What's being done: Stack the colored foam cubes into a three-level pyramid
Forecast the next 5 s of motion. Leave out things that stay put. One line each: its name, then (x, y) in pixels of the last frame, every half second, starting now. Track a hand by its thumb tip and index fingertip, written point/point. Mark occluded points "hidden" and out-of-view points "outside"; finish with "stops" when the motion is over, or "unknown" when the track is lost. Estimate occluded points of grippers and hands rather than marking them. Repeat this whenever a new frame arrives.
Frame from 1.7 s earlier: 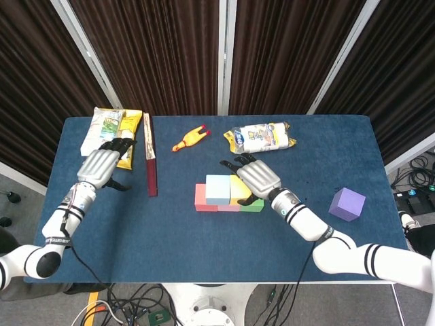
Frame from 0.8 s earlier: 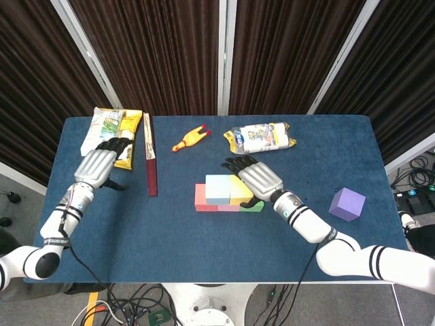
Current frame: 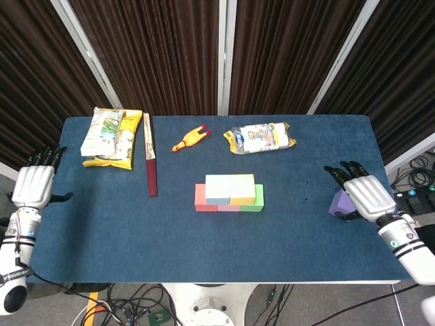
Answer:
purple foam cube: (347, 204) (347, 204) (347, 204) (346, 204) (334, 200) (310, 189) (278, 179) (250, 177) (232, 176) (228, 176) (227, 177)
left robot hand: (73, 194)/(66, 147) (70, 198)/(60, 151) (69, 201)/(57, 154) (69, 203)/(56, 156) (68, 202)/(54, 156) (67, 202)/(53, 155) (67, 203)/(53, 155) (66, 203)/(51, 156) (64, 204)/(47, 157) (62, 205)/(44, 159) (61, 205)/(43, 159)
right robot hand: (335, 213)/(324, 167) (352, 215)/(334, 174) (360, 215)/(336, 180) (355, 214)/(333, 187) (347, 210)/(328, 184) (327, 200)/(307, 170) (295, 190)/(273, 158) (266, 185)/(241, 156) (247, 184)/(220, 159) (246, 185)/(211, 154) (243, 186)/(213, 147)

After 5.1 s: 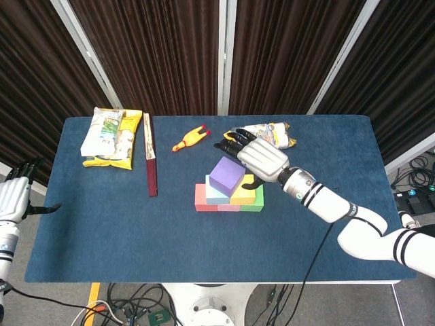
right robot hand: (242, 186)/(214, 145) (241, 187)/(210, 153) (237, 184)/(208, 155) (237, 184)/(213, 159) (241, 184)/(222, 160) (238, 187)/(220, 159) (231, 191)/(211, 158) (233, 195)/(210, 155) (238, 195)/(215, 152) (241, 193)/(220, 151) (239, 192)/(217, 155)

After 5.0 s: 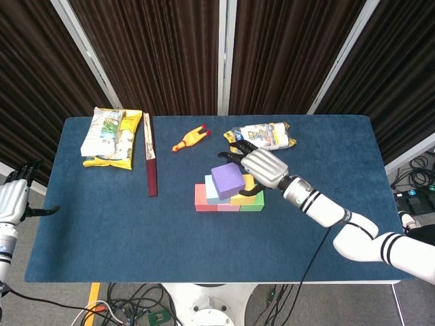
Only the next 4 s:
left robot hand: (59, 207)/(41, 161) (59, 206)/(41, 161) (61, 207)/(43, 161) (61, 207)/(44, 161) (62, 207)/(45, 161) (61, 207)/(45, 161) (55, 206)/(36, 160) (44, 217)/(23, 171) (41, 233)/(22, 187)
right robot hand: (239, 192)/(217, 155) (237, 187)/(220, 158) (237, 189)/(226, 157) (236, 192)/(226, 160) (235, 194)/(225, 161) (238, 196)/(226, 158) (270, 195)/(263, 150) (329, 208)/(337, 160) (353, 231)/(368, 185)

